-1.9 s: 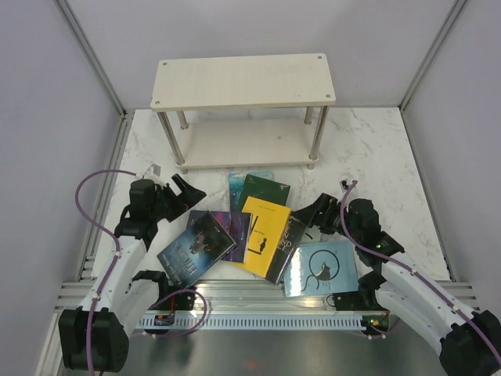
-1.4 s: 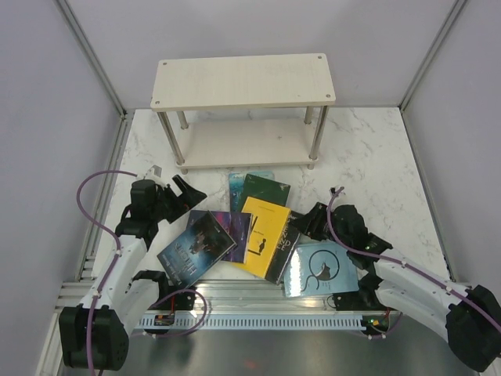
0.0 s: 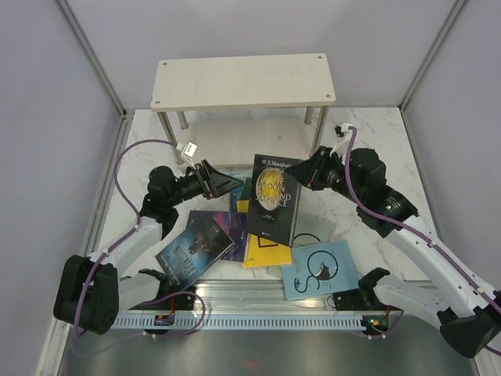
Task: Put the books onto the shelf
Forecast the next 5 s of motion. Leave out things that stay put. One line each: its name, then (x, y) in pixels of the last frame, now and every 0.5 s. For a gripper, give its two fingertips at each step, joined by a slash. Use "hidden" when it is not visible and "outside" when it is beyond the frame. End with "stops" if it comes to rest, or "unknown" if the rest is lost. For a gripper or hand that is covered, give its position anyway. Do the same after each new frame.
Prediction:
black book with gold moon: (275, 199) (258, 204) (258, 199) (254, 191) (260, 190) (265, 190) (269, 190) (268, 184) (280, 160) (281, 157) (282, 155)
robot's left gripper: (235, 182)/(243, 181) (242, 189)/(243, 190) (246, 193)/(246, 193) (243, 185)/(244, 184) (247, 181)/(248, 180) (253, 185)/(254, 183) (259, 188)/(259, 186) (258, 185)/(258, 179) (233, 172)/(237, 166) (225, 187)/(234, 182) (224, 191)/(233, 186)
robot's right gripper: (289, 168)/(291, 168) (273, 174)/(274, 175) (274, 169)/(277, 171) (287, 210)/(292, 222) (290, 207)/(292, 218) (286, 208)/(287, 217) (285, 210)/(285, 213) (284, 202)/(284, 204) (297, 176)/(298, 178) (292, 168)/(292, 171) (299, 166)/(299, 179)

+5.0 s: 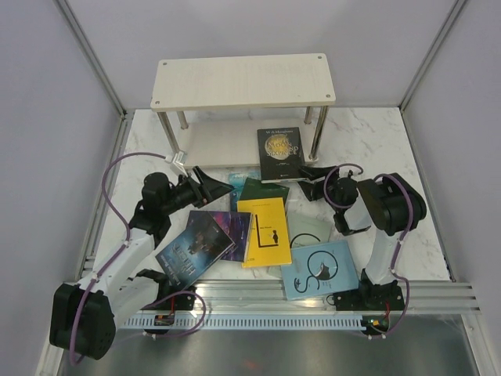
black book with gold moon: (282, 154) (280, 152) (279, 150) (282, 145) stops
yellow book: (265, 232) (265, 232) (265, 232) (265, 232) (265, 232) (265, 232) (265, 232) (266, 232) (272, 232) (277, 232) (276, 230)
robot's left gripper: (224, 191)/(233, 187) (224, 194)/(232, 189) (224, 196)/(232, 191) (223, 199)/(232, 194) (223, 200)/(233, 195) (223, 200)/(233, 195) (220, 208)/(230, 203) (224, 212)/(233, 207) (230, 208)/(238, 205) (228, 211)/(238, 208) (235, 208)/(244, 207)
robot's right gripper: (300, 167)/(299, 180) (298, 174)/(297, 182) (294, 168)/(294, 171) (304, 157)/(303, 160) (299, 155)/(299, 157) (301, 161)/(302, 178) (297, 170)/(305, 185) (279, 206)/(289, 215) (279, 224)/(280, 224) (296, 212)/(296, 212) (291, 212)/(292, 212)

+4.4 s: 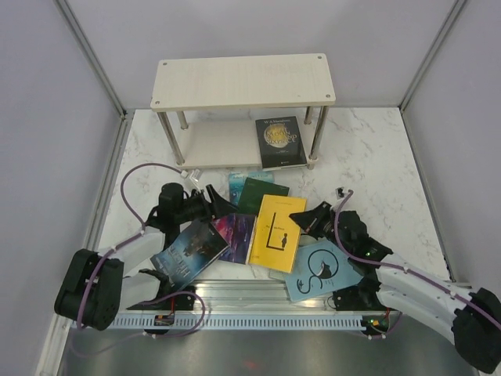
yellow book: (277, 233) (277, 231) (267, 219) (259, 215) (256, 209) (253, 205) (252, 197) (245, 189) (242, 190) (243, 186) (243, 180)
robot's left gripper: (228, 211)/(238, 208) (234, 208)/(243, 207) (239, 205)/(247, 205) (240, 209)/(246, 209) (243, 206)/(245, 206) (245, 208)/(245, 208) (241, 193)/(242, 193) (236, 187)/(236, 186) (232, 191)/(233, 190) (231, 182)/(232, 181) (234, 180)/(234, 178)
robot's right gripper: (293, 216)/(293, 216) (292, 213)/(292, 213) (281, 198)/(281, 199) (275, 196)/(275, 196) (270, 190)/(270, 190) (271, 195)/(272, 206) (273, 216)/(276, 230) (278, 208)/(278, 220) (277, 191)/(280, 199) (271, 199)/(277, 209) (270, 195)/(274, 203)

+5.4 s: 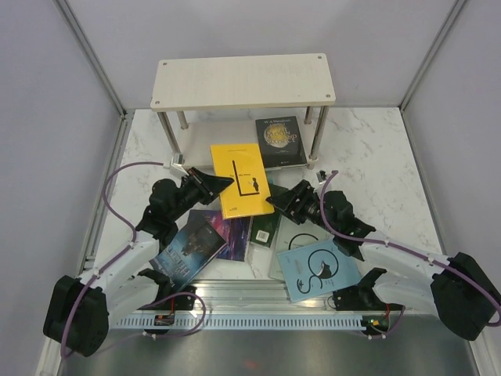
yellow book: (242, 180) (244, 179) (247, 177) (253, 177) (268, 167) (281, 144) (282, 137) (284, 143) stops
robot's left gripper: (231, 180)/(232, 179) (234, 179)/(234, 178) (237, 178)/(237, 177) (243, 178)/(243, 176) (248, 193)/(255, 181) (237, 186)/(248, 179) (233, 193)/(245, 185) (233, 194)/(245, 187) stops
robot's right gripper: (268, 199)/(275, 207) (263, 203)/(265, 209) (264, 200)/(265, 203) (265, 198)/(266, 201) (284, 182)/(285, 184) (290, 158)/(290, 160) (291, 150)/(291, 152) (300, 146)/(299, 158) (298, 157)/(297, 169) (297, 165)/(297, 166) (296, 147)/(295, 153)

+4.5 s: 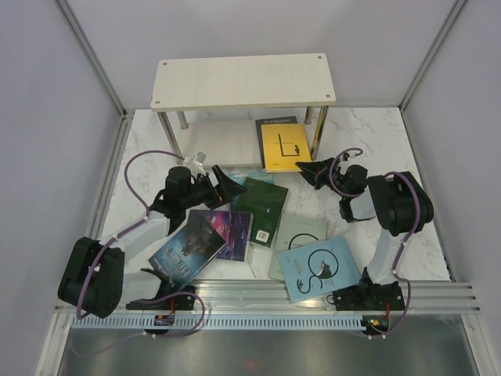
purple galaxy book: (218, 234) (218, 234) (218, 234) (218, 234) (218, 234) (218, 234) (218, 234) (218, 234) (222, 228) (234, 209) (246, 189)
dark blue illustrated book: (188, 252) (188, 252) (188, 252) (188, 252) (188, 252) (188, 252) (188, 252) (188, 252) (187, 249) (183, 240) (180, 231)
robot's left gripper: (233, 198)/(246, 189) (233, 198)/(246, 189) (233, 197)/(246, 189) (233, 198)/(246, 189) (233, 198)/(245, 189) (232, 199)/(245, 191) (225, 203)/(241, 195) (209, 199)/(225, 190) (204, 203)/(221, 193) (202, 204)/(219, 193) (200, 200)/(217, 190)
robot's right gripper: (297, 165)/(297, 166) (296, 147)/(295, 154) (294, 154)/(292, 171) (291, 170)/(292, 173) (290, 164)/(290, 166) (290, 156)/(293, 172) (289, 168)/(298, 182) (251, 214)/(264, 222) (234, 224)/(238, 226) (243, 218)/(246, 220) (274, 179)/(276, 181)

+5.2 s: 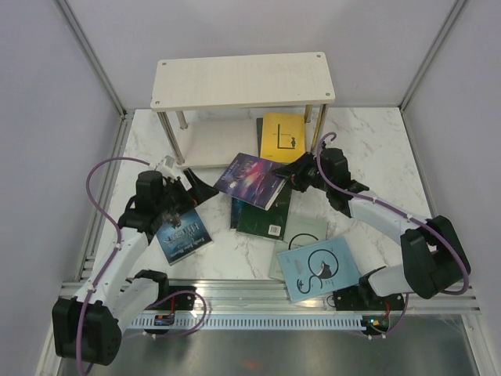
purple galaxy book: (252, 180) (245, 177) (228, 190) (219, 188) (237, 179) (255, 170) (270, 149) (280, 136) (284, 131) (286, 136) (286, 139)
robot's left gripper: (200, 201)/(217, 191) (207, 192)/(220, 181) (206, 182)/(218, 169) (195, 165)/(209, 151) (206, 163)/(220, 151) (198, 166)/(214, 156) (195, 176)/(213, 167) (196, 186)/(214, 176) (197, 188)/(214, 178) stops
robot's right gripper: (275, 172)/(276, 175) (270, 169)/(270, 172) (254, 183)/(255, 185) (224, 207)/(226, 209) (207, 239)/(210, 240) (260, 187)/(262, 189) (277, 165)/(278, 167) (285, 149)/(286, 152) (289, 144)/(289, 147) (292, 144)/(291, 158) (290, 152)/(289, 168)

